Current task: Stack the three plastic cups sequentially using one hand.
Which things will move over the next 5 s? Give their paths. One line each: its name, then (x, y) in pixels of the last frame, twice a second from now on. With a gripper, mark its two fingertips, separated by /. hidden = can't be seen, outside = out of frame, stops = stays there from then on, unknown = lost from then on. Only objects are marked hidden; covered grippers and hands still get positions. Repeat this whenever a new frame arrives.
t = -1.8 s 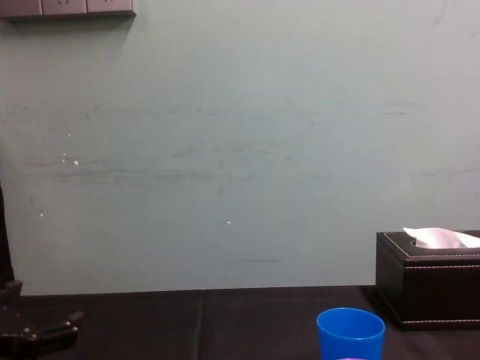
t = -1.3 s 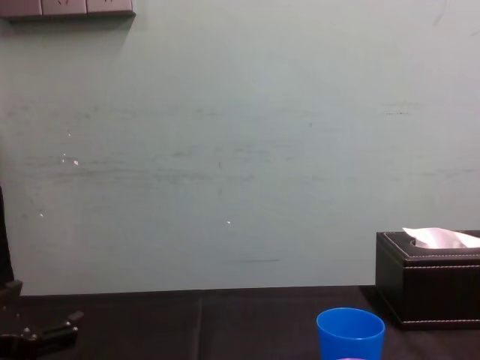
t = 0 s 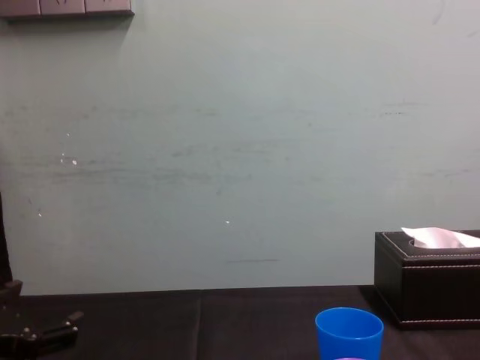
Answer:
yellow-green plastic cup: hidden hidden hidden (451, 298) (396, 268) (361, 257) (354, 270) (352, 285) (352, 306) (351, 326) (351, 342)
right gripper: outside outside outside (423, 293)/(459, 278) (366, 260)/(399, 249) (330, 249)/(361, 239) (324, 263)/(355, 252) (323, 274)/(355, 263) (328, 273)/(362, 260) (333, 272)/(368, 257) (352, 276)/(389, 259)

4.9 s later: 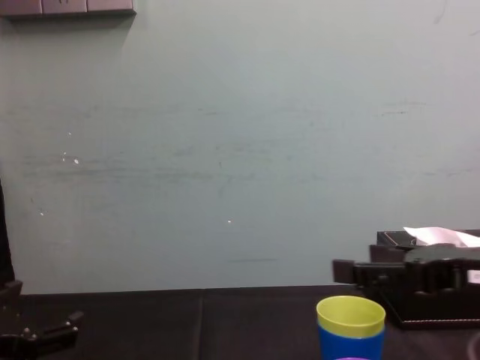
purple plastic cup: (350, 358) (350, 358) (350, 358) (350, 358) (350, 358) (350, 358) (348, 358) (345, 358) (344, 358) (343, 358) (341, 335)

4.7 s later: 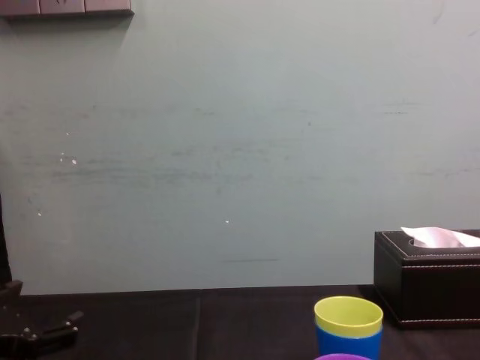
purple plastic cup: (342, 358) (341, 319) (339, 281) (339, 252) (344, 264) (345, 278) (347, 301) (349, 327) stops
right gripper: outside outside outside (309, 253)/(340, 242) (314, 265)/(345, 253) (313, 283)/(344, 269) (312, 289)/(346, 273) (315, 282)/(354, 262) (347, 274)/(390, 255) (407, 288)/(454, 268) (430, 295)/(478, 274)

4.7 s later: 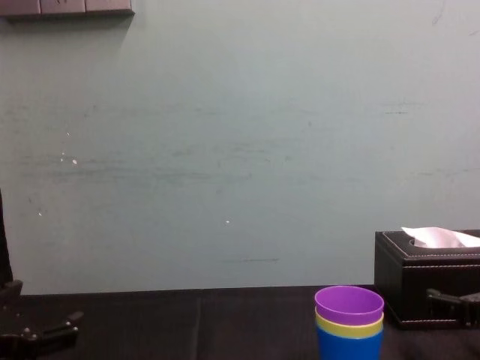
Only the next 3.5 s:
right gripper: (431, 294)/(478, 274) (430, 295)/(478, 275) (429, 297)/(478, 276) (428, 297)/(478, 276) (428, 297)/(478, 276) (428, 297)/(478, 276) (445, 305)/(478, 281) (458, 313)/(478, 288)

